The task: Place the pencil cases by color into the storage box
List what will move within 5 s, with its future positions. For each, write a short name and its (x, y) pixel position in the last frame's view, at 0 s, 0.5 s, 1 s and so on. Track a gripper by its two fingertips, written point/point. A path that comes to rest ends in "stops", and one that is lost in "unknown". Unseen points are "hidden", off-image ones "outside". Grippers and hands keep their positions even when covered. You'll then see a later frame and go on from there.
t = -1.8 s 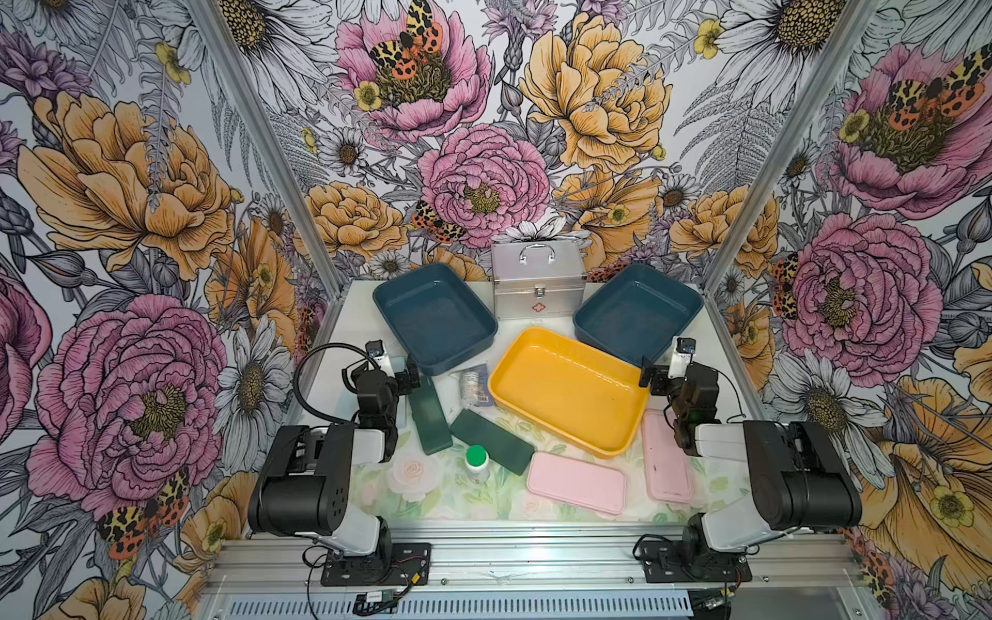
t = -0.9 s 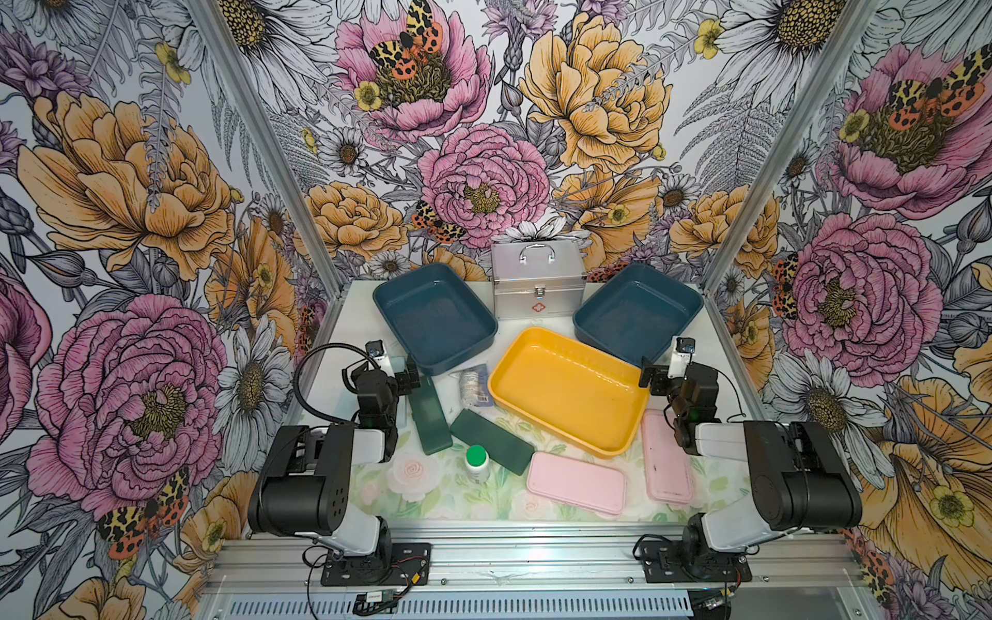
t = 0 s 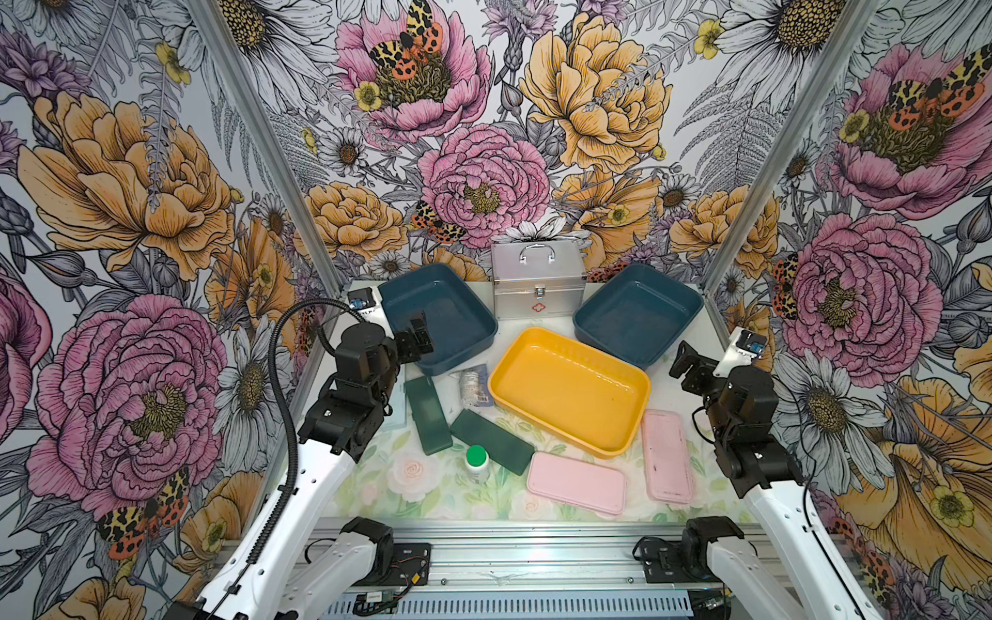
left gripper: (420, 318)/(429, 343) (463, 288)/(469, 314) (510, 294)/(514, 319) (547, 299)/(550, 322) (547, 300)/(550, 323) (535, 303)/(538, 326) (504, 304)/(508, 326) (481, 306)/(487, 327) (467, 308)/(473, 329) stops
right gripper: (682, 344)/(671, 370) (705, 367)/(689, 393) (690, 403)/(676, 430) (675, 430)/(664, 460) (667, 414)/(660, 446) (658, 363)/(650, 388) (645, 322)/(637, 340) (643, 327)/(643, 346) (642, 339)/(652, 358) (657, 348)/(668, 365) (679, 353)/(690, 369)

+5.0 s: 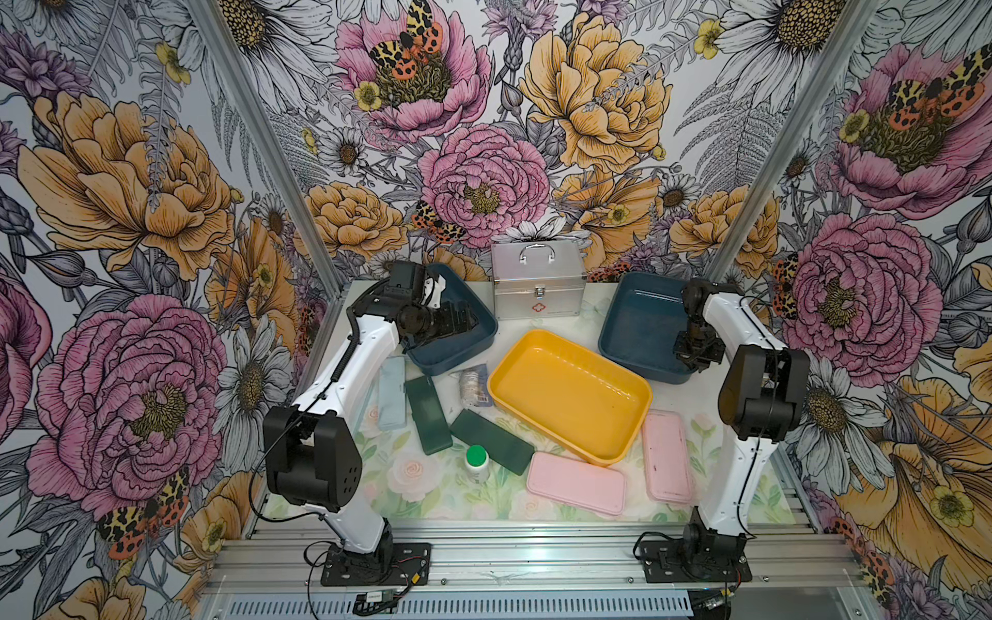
dark teal storage box: (436, 316) (436, 316) (436, 316) (436, 316) (436, 316) (436, 316) (436, 316) (434, 317) (419, 325) stops
dark teal storage box: (653, 326) (667, 327) (671, 322) (675, 314) stops
left gripper: (467, 305)/(473, 326) (468, 307)/(474, 327) (475, 314)/(480, 333) (476, 315)/(481, 333) (473, 315)/(478, 332) (456, 310)/(462, 327) (456, 300)/(460, 316) (447, 311)/(451, 326) (418, 315)/(421, 329) (410, 301)/(413, 315) (424, 285)/(428, 301)
right gripper: (680, 353)/(691, 369) (701, 352)/(713, 365) (707, 346)/(717, 358) (714, 340)/(723, 350) (719, 310)/(725, 326) (664, 293)/(665, 313) (620, 284)/(618, 307) (598, 270)/(594, 291) (595, 258)/(589, 279) stops

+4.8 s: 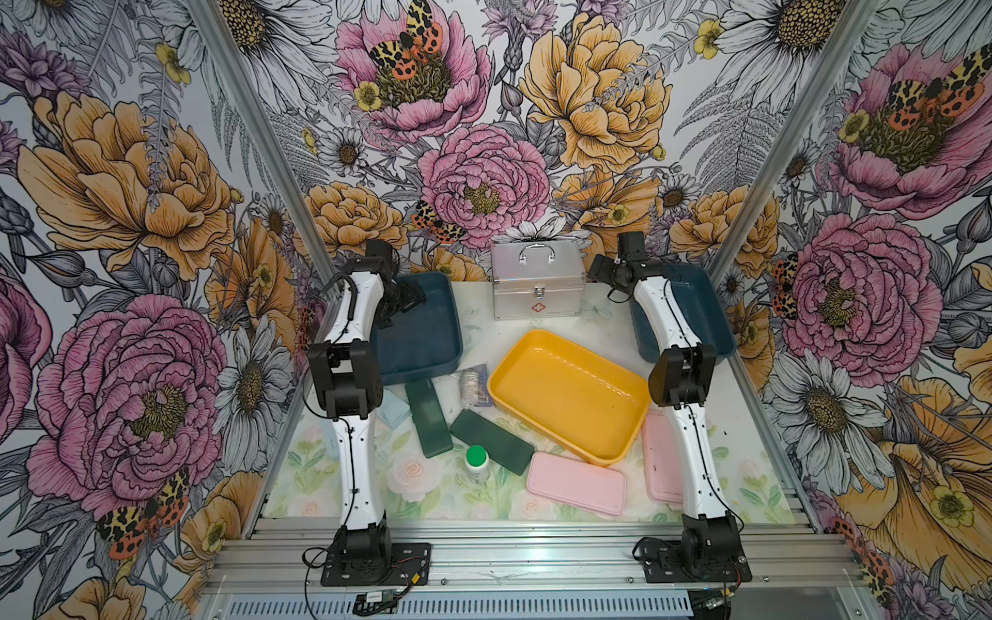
silver metal first-aid case: (538, 277) (523, 278) (508, 279) (495, 280) (482, 282) stops
left gripper: (419, 288)/(422, 304) (430, 281)/(434, 297) (442, 273)/(447, 290) (473, 265)/(478, 284) (509, 258)/(514, 279) (536, 264)/(541, 284) (550, 280)/(556, 297) (526, 275)/(533, 289) (544, 274)/(553, 290) (556, 301)/(558, 327) (462, 329)/(471, 349)
right gripper: (595, 259)/(589, 279) (580, 260)/(573, 277) (564, 260)/(557, 275) (555, 264)/(547, 279) (548, 268)/(539, 285) (573, 280)/(565, 299) (613, 298)/(607, 322) (623, 299)/(617, 325) (623, 310)/(618, 336) (615, 335)/(620, 363) (586, 326)/(591, 347)

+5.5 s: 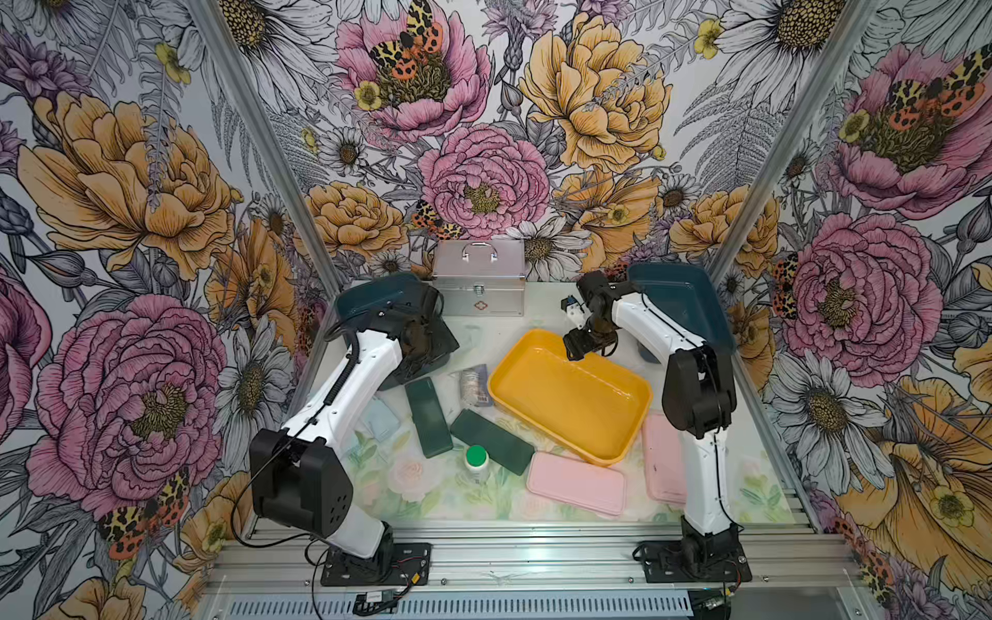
yellow storage box: (569, 394) (569, 394) (567, 388) (564, 368) (569, 351) (573, 334) (579, 329) stops
left gripper: (449, 330)/(457, 349) (434, 339)/(440, 357) (437, 336)/(443, 353) (436, 333)/(443, 350) (444, 325)/(451, 344) (453, 316)/(461, 338) (458, 315)/(466, 337) (451, 310)/(458, 330) (409, 304)/(414, 321) (394, 315)/(397, 327) (383, 320)/(386, 332)
right gripper: (566, 339)/(573, 360) (575, 343)/(580, 355) (580, 336)/(584, 349) (592, 330)/(598, 343) (604, 322)/(610, 334) (612, 311)/(618, 322) (617, 299)/(622, 312) (615, 282)/(618, 299) (587, 262)/(586, 283) (580, 279)/(580, 301) (580, 282)/(580, 305)

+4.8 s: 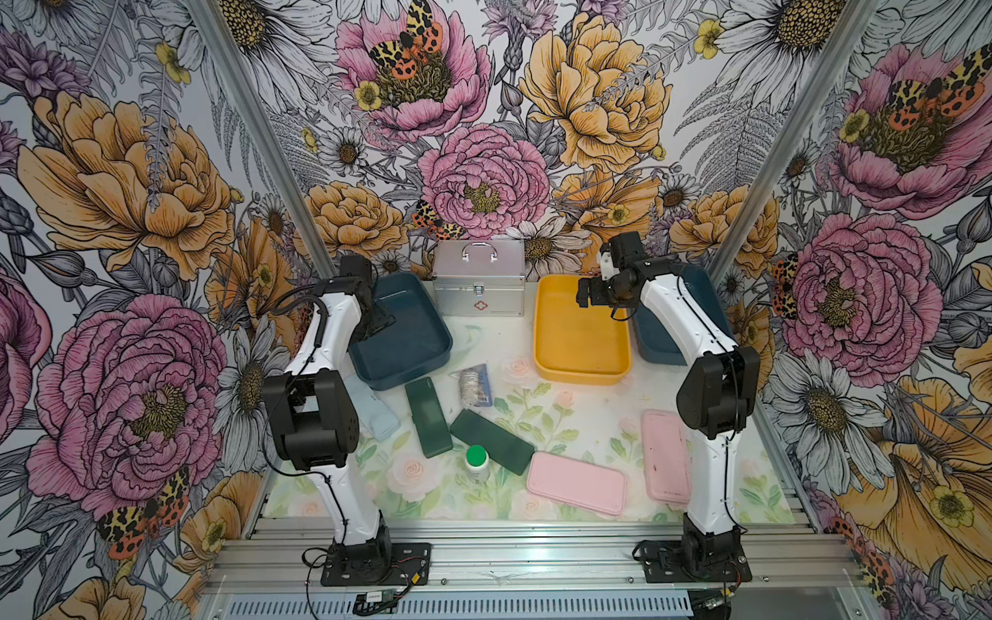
left gripper: (389, 313)/(391, 326) (375, 330)/(380, 341) (366, 324)/(367, 336) (362, 320)/(359, 332) (361, 320)/(354, 332) (365, 314)/(355, 328) (360, 310)/(350, 323) (357, 313)/(347, 324) (358, 316)/(347, 326) (359, 298)/(352, 311) (350, 262)/(353, 282)
right gripper: (580, 282)/(580, 305) (581, 282)/(581, 305) (584, 296)/(584, 319) (585, 299)/(585, 322) (586, 301)/(586, 324) (594, 293)/(590, 316) (592, 294)/(587, 317) (588, 298)/(583, 321) (584, 301)/(580, 325) (573, 301)/(572, 324) (546, 319)/(550, 345)

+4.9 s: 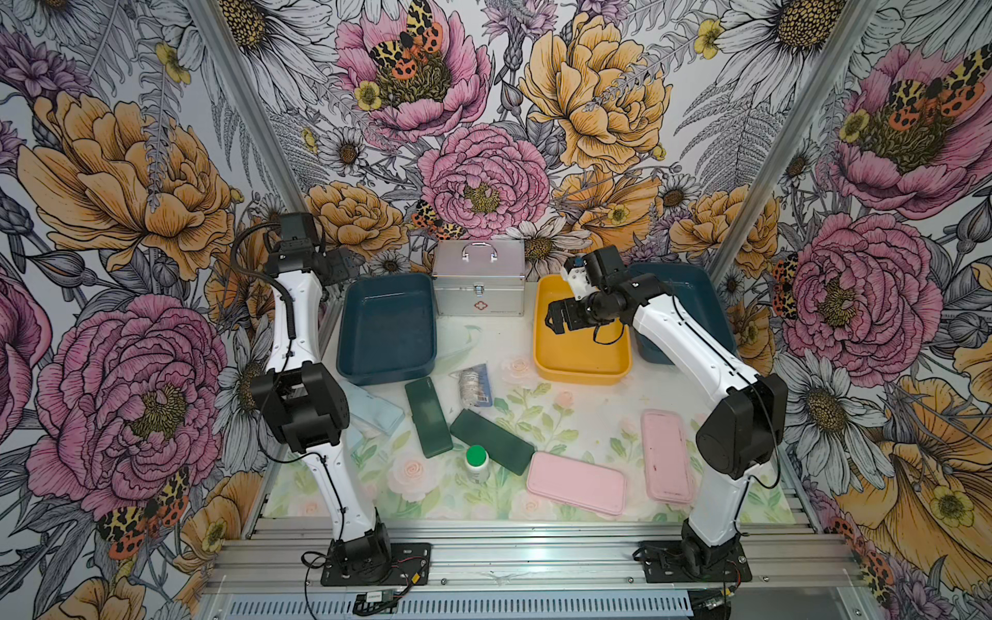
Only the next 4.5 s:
dark green pencil case: (493, 442) (493, 442) (493, 442) (493, 442) (493, 442) (492, 441) (491, 424) (508, 376) (546, 326) (583, 303)
left gripper: (346, 257)/(349, 277) (381, 291)/(383, 310) (378, 285)/(381, 308) (378, 295)/(381, 315) (384, 299)/(387, 318) (386, 301)/(389, 319) (383, 299)/(386, 317) (386, 289)/(391, 310) (398, 282)/(403, 304) (408, 281)/(413, 302)
right gripper: (549, 305)/(552, 332) (525, 406)/(536, 431) (525, 443)/(541, 468) (513, 450)/(530, 471) (504, 458)/(522, 477) (500, 459)/(518, 476) (502, 447)/(520, 463) (518, 407)/(534, 424) (546, 351)/(559, 369) (574, 321)/(582, 337)

